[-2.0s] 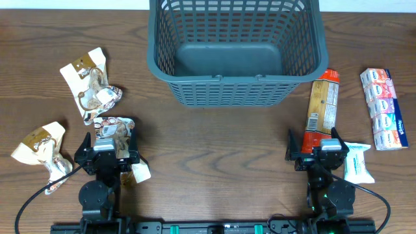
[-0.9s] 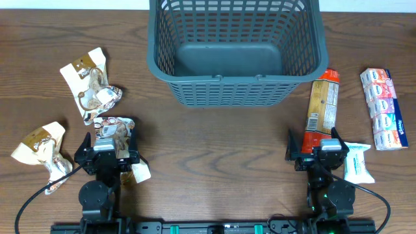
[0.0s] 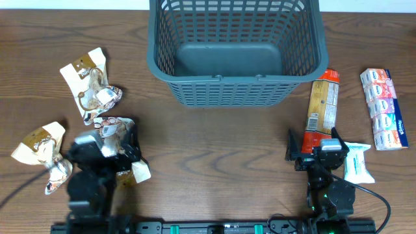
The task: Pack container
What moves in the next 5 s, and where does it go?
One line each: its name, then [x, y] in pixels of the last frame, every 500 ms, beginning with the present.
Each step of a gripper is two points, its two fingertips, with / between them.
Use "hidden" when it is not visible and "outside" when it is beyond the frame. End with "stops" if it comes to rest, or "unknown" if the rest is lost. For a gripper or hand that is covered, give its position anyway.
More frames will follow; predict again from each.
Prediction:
beige and brown snack pouch: [119, 157] [119, 157] [120, 157] [121, 157] [120, 155] [122, 133] [130, 38] [213, 34] [223, 49] [213, 66] [213, 66]
robot's left gripper: [94, 135]/[128, 127] [77, 110]/[117, 96] [83, 129]/[120, 118] [110, 161]/[140, 152] [118, 159]/[123, 158] [121, 137]/[124, 136] [128, 40]/[133, 39] [218, 38]/[221, 42] [211, 45]/[212, 49] [203, 39]/[216, 68] outside/[137, 19]

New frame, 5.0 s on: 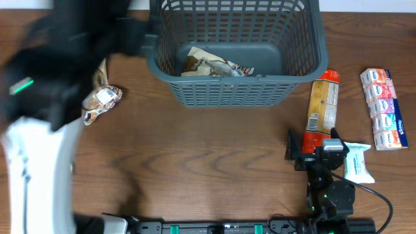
beige and brown snack pouch: [90, 85] [90, 85] [90, 85] [92, 85] [98, 81] [120, 55] [199, 38] [240, 37] [221, 61] [212, 68] [212, 68]
robot's left gripper: outside/[137, 19] [47, 52]/[86, 41] [76, 83]/[105, 71] [88, 97]/[115, 86] [103, 94]/[108, 92] [104, 39]/[105, 38] [195, 18]/[195, 19] [218, 33]/[218, 33] [210, 43]/[215, 67] [191, 19]/[207, 54] [28, 48]/[82, 53]

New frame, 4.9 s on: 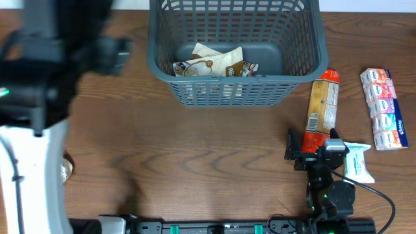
crumpled beige snack pouch: [44, 155] [44, 155] [44, 155] [44, 155] [44, 155] [45, 155] [48, 155] [58, 152] [65, 76] [162, 31] [233, 25]
robot's left gripper: [59, 29]/[110, 45] outside/[40, 96] [53, 168]/[84, 147] [39, 179]/[69, 153] [33, 175]/[61, 149] [37, 184]/[62, 158] [48, 181]/[72, 157] [64, 166]/[68, 162] [70, 90]/[76, 87] [169, 14]/[176, 19] [212, 29]/[213, 36]

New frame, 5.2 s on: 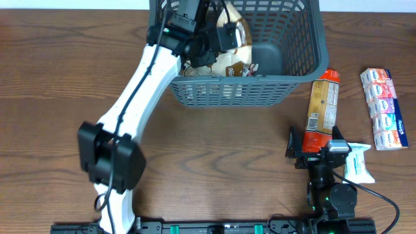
crumpled beige snack pouch: [233, 36] [220, 57] [214, 57] stops
robot's left gripper: [212, 43]/[213, 49] [191, 30]/[208, 60] [45, 29]/[91, 36] [14, 73]/[52, 65] [23, 82]/[57, 72] [24, 81]/[58, 72] [57, 69]/[92, 71] [80, 74]/[112, 81] [94, 80]/[122, 87] stops
robot's right gripper: [294, 128]/[329, 127] [294, 128]/[328, 128] [312, 135]/[350, 138] [344, 141]/[393, 150] [361, 125]/[411, 144] [333, 83]/[371, 94] [322, 82]/[357, 92] [313, 98]/[344, 108] [308, 104]/[337, 112] [312, 110]/[340, 119] [325, 111]/[325, 112]

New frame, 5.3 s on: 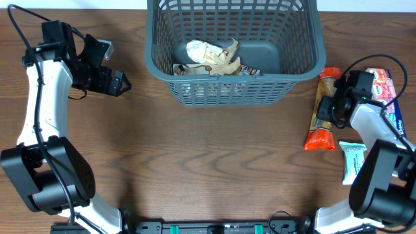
spaghetti pack with orange ends: [324, 109] [364, 63] [318, 43] [263, 31] [241, 34] [238, 47] [235, 55] stops
robot's right gripper: [324, 112]/[324, 112] [374, 56]/[375, 57] [314, 45]/[315, 44] [267, 21]/[267, 20] [246, 49]/[247, 48] [240, 67]/[247, 54] [278, 24]/[297, 7] [393, 73]/outside [388, 98]/outside [376, 99]/[405, 97] [375, 99]/[404, 95]

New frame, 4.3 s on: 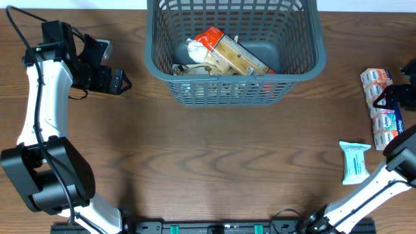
colourful tissue multipack: [384, 109] [384, 109] [383, 109] [376, 108] [391, 57] [331, 40] [252, 36] [239, 65] stops
robot's right gripper: [377, 104]/[404, 107] [377, 97]/[406, 93] [364, 110]/[389, 107] [367, 105]/[372, 105] [376, 58]/[382, 58] [319, 6]/outside [240, 42]/[242, 35] [228, 72]/[237, 47] [283, 36]/[315, 13] [323, 84]/[364, 79] [332, 159]/[375, 162]

